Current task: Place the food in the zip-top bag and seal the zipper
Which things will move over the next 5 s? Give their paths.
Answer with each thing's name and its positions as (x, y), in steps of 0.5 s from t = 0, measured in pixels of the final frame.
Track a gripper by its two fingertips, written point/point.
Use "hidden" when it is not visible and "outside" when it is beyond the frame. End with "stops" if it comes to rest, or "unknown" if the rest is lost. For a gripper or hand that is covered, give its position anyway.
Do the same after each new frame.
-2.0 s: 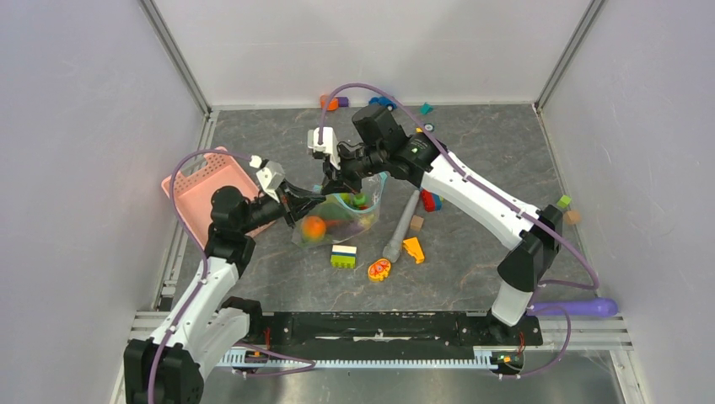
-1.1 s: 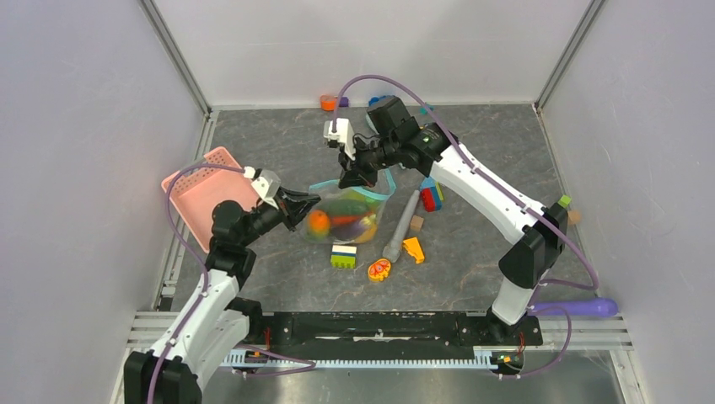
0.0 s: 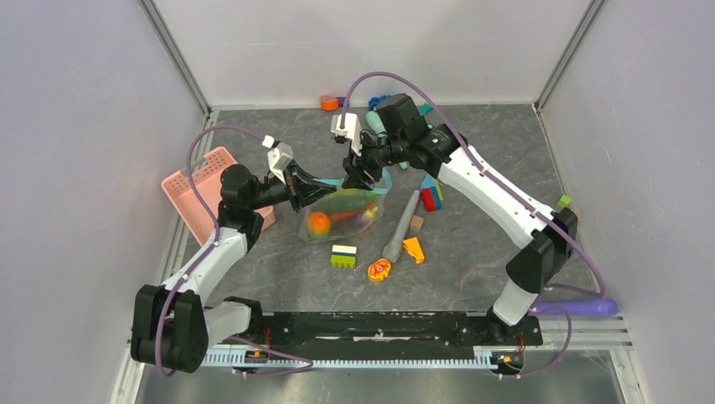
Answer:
clear zip-top bag with toy food: (344, 210) (343, 210) (342, 210) (342, 210) (339, 207) (331, 201) stops
robot's right gripper: (343, 185)/(345, 166) (376, 172)/(382, 157) (374, 191)/(376, 174) (364, 198)/(364, 181) (356, 196)/(356, 196) (364, 204)/(364, 204) (367, 195)/(367, 195) (375, 195)/(375, 195) (355, 205)/(355, 205) (348, 207)/(348, 206) (347, 213)/(347, 204)

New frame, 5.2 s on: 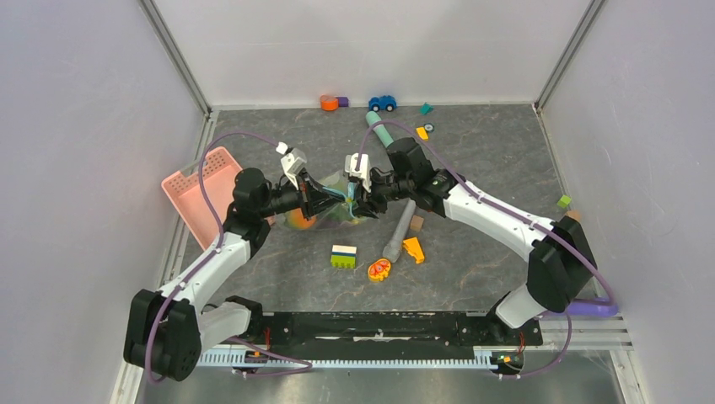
clear zip-top bag with toy food: (326, 203) (328, 204) (333, 205) (333, 206) (332, 208) (330, 208) (338, 210) (355, 207) (360, 203) (354, 212) (355, 221)
robot's left gripper: (344, 198)/(344, 198) (343, 199)/(343, 199) (343, 202)/(343, 202) (343, 204)/(343, 204) (342, 205)/(342, 205) (342, 205)/(342, 205) (341, 201)/(341, 201) (332, 188)/(332, 188) (331, 190)/(337, 195) (350, 190)/(352, 192) (362, 194)/(362, 194)
robot's right gripper: (349, 213)/(350, 199) (355, 202)/(361, 176) (362, 182)/(376, 147) (362, 183)/(374, 147) (356, 199)/(356, 167) (350, 205)/(348, 187) (348, 194)/(348, 194) (359, 171)/(359, 171) (378, 170)/(378, 170) (371, 177)/(371, 177) (355, 180)/(355, 178)

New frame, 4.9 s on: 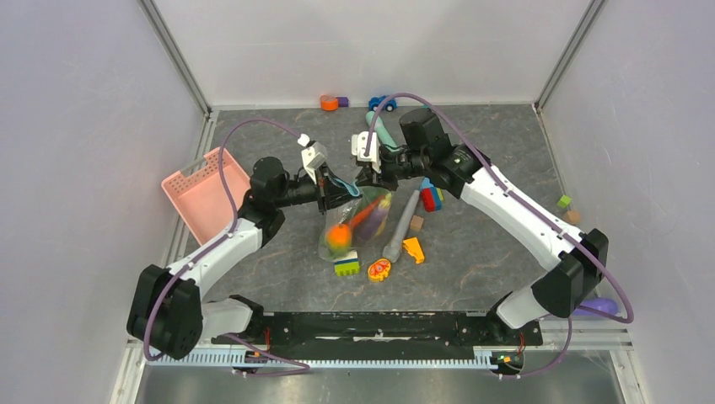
clear zip-top bag with toy food: (354, 220) (357, 224) (362, 224) (362, 225) (364, 215) (372, 198) (384, 202) (387, 217) (388, 220) stops
robot's left gripper: (363, 194)/(363, 194) (360, 202)/(360, 202) (359, 209)/(359, 209) (358, 214)/(358, 214) (356, 214)/(356, 214) (354, 188)/(356, 191) (343, 164)/(362, 182) (354, 153)/(371, 166) (410, 181)/(432, 197) (436, 213)/(451, 234) (431, 209)/(438, 218)
robot's right gripper: (355, 181)/(355, 181) (373, 181)/(389, 149) (424, 152)/(450, 141) (404, 189)/(418, 179) (406, 183)/(406, 183) (400, 131)/(400, 131) (397, 146)/(398, 146) (437, 164)/(469, 157) (485, 211)/(517, 220) (497, 215)/(530, 227) (490, 217)/(523, 228)

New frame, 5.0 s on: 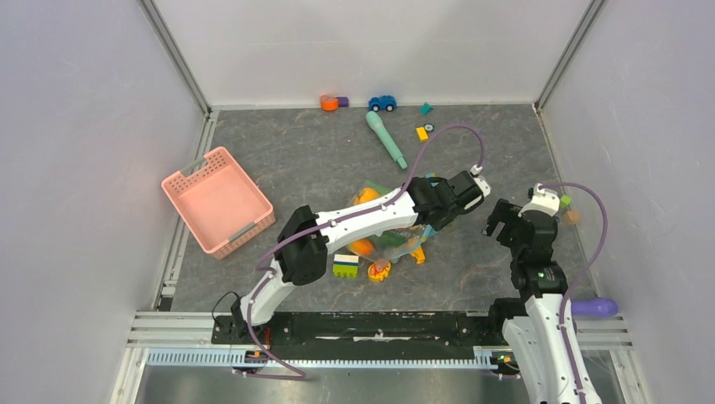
robot's left gripper: (431, 208)/(438, 218) (433, 209)/(439, 218) (432, 197)/(432, 197) (400, 161)/(400, 161) (395, 163)/(395, 163) (396, 165)/(396, 165) (373, 155)/(404, 169) (370, 171)/(396, 183) (398, 196)/(409, 205) (397, 196)/(399, 198) (394, 192)/(394, 192)
robot's right gripper: (490, 217)/(523, 228) (490, 217)/(523, 227) (486, 215)/(518, 223) (448, 196)/(471, 193) (421, 171)/(444, 162) (412, 170)/(426, 165) (404, 159)/(404, 159) (399, 163)/(399, 163) stops

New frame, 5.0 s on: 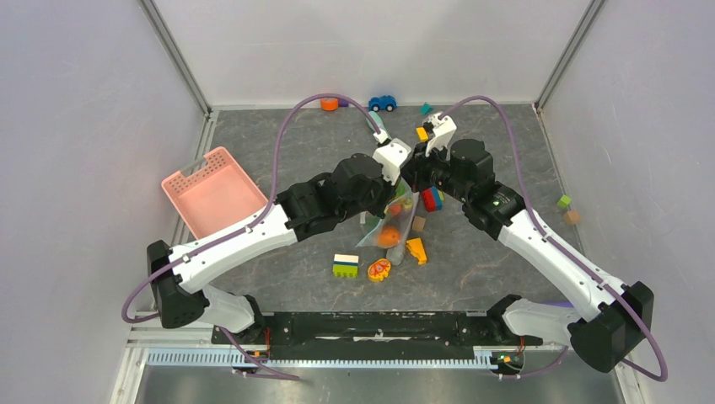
clear zip-top bag with toy food: (389, 212) (389, 212) (387, 190) (397, 186) (407, 183) stops
robot's right gripper: (396, 167)/(396, 167) (399, 170)/(399, 170) (411, 176)/(411, 176) (409, 177)/(409, 177) (408, 173)/(408, 173) (407, 169)/(407, 169) (405, 169)/(405, 169) stops

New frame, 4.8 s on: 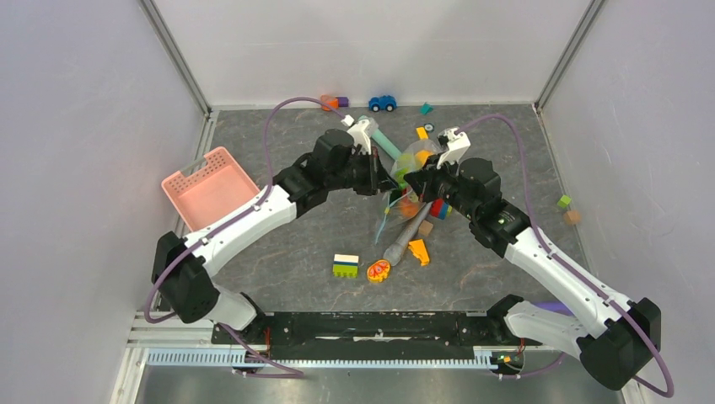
clear zip-top bag with toy food: (409, 186) (408, 184) (406, 184) (399, 188) (397, 190) (402, 189) (406, 189) (401, 191) (380, 204) (367, 222) (372, 229)
robot's left gripper: (397, 185)/(397, 185) (407, 181)/(407, 181) (406, 184)/(410, 184) (384, 175)/(411, 180) (401, 190)/(424, 205) (363, 201)/(388, 218) (367, 206)/(381, 216) (384, 207)/(384, 207) (375, 192)/(375, 192) (367, 214)/(367, 214) (369, 220)/(369, 220)
robot's right gripper: (405, 175)/(405, 175) (406, 172)/(406, 172) (401, 174)/(401, 174) (406, 172)/(406, 172) (410, 166)/(410, 166) (415, 164)/(415, 164) (419, 162)/(419, 162) (418, 155)/(435, 149) (405, 180)/(413, 138) (395, 211)/(388, 174) (383, 219)/(375, 191)

